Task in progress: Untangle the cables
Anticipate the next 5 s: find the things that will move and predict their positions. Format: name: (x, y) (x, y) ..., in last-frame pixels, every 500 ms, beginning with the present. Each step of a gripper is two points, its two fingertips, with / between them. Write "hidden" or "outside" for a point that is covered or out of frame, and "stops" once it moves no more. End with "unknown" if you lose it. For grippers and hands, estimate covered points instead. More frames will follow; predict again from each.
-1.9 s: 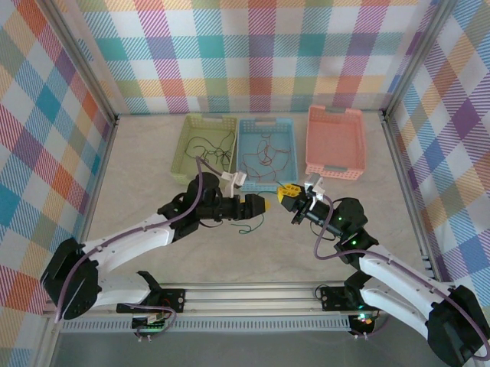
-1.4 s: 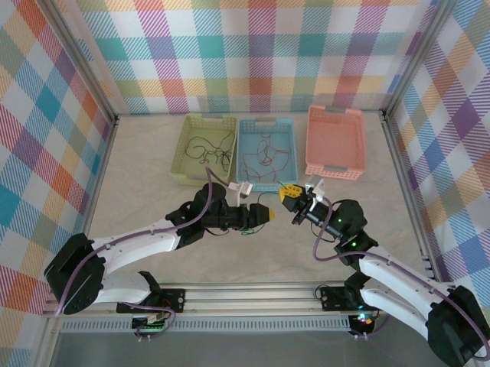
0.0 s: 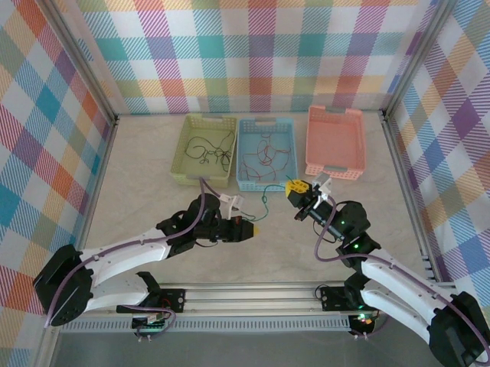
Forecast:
green cable: (266, 199) (269, 198) (267, 198) (267, 199) (268, 200) (270, 201) (272, 202) (275, 202) (272, 199) (255, 187) (254, 185)
robot's left gripper: (258, 231)/(258, 231) (234, 229)/(244, 231) (241, 201)/(254, 207) (261, 209)/(272, 215) (267, 219)/(270, 221) (260, 224)/(260, 224) (248, 224)/(248, 225) (249, 226)/(249, 226) (242, 225)/(243, 225) (239, 218)/(239, 218) (242, 218)/(242, 218)
robot's right gripper: (287, 183)/(288, 182) (292, 181)/(292, 181) (288, 184)/(289, 184) (287, 185)/(288, 185) (287, 185)/(288, 185) (294, 181)/(294, 181) (304, 180)/(305, 180) (311, 168)/(311, 168) (319, 173)/(321, 178) (296, 180)/(311, 177) (257, 200)/(267, 195)

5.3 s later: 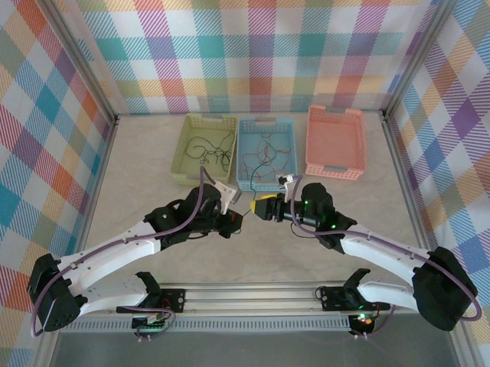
green cable: (253, 184) (255, 191) (258, 196) (260, 201) (263, 206) (276, 195) (293, 192) (306, 175) (320, 145) (334, 118) (329, 136)
robot's left gripper: (242, 219)/(243, 219) (243, 221)/(244, 221) (222, 216)/(238, 223) (237, 228)/(248, 232) (250, 230)/(250, 230) (263, 240)/(263, 240) (254, 246)/(255, 246) (240, 240)/(253, 252) (214, 220)/(235, 230) (207, 225)/(228, 235) (207, 228)/(228, 238)
robot's right gripper: (251, 203)/(258, 199) (249, 197)/(249, 197) (262, 189)/(262, 188) (261, 198)/(261, 198) (261, 196)/(262, 196) (278, 182)/(278, 182) (296, 179)/(297, 179) (310, 171)/(310, 171) (337, 119)/(338, 119) (355, 105)/(356, 105) (347, 124)/(347, 124)

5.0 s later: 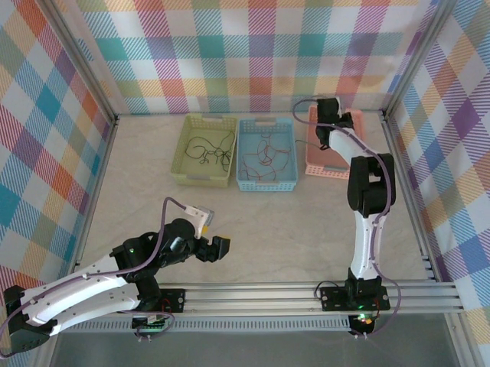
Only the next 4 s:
robot's left gripper: (207, 228)/(228, 238) (208, 229)/(228, 239) (206, 227)/(227, 237) (163, 196)/(194, 194) (148, 196)/(178, 194) (151, 189)/(177, 187) (158, 184)/(182, 183) stops
robot's right gripper: (347, 123)/(348, 123) (340, 143)/(345, 140) (336, 141)/(349, 138) (322, 148)/(351, 149) (314, 181)/(342, 178) (319, 180)/(346, 179) (325, 180)/(351, 180) (323, 176)/(348, 176) (322, 177)/(347, 176)

